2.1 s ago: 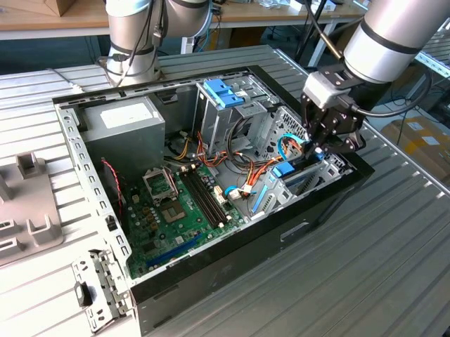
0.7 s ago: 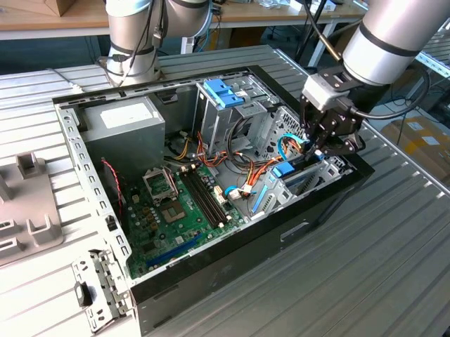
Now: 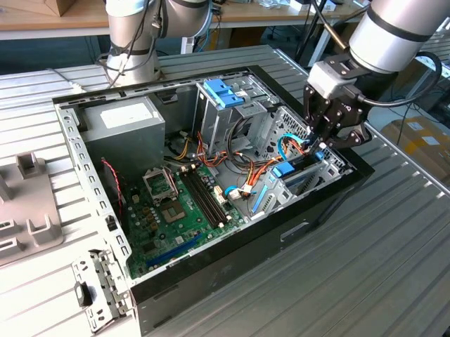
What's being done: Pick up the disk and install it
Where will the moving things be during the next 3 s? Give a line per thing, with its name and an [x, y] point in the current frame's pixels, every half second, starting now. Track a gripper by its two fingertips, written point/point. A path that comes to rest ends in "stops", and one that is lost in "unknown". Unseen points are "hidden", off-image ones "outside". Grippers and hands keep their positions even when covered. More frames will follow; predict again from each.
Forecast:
gripper: [310, 144]/[315, 150] [311, 146]/[312, 147] [310, 149]/[310, 149] [308, 151]/[309, 151] [312, 146]/[312, 146] [319, 141]/[319, 142] [322, 138]/[322, 138]

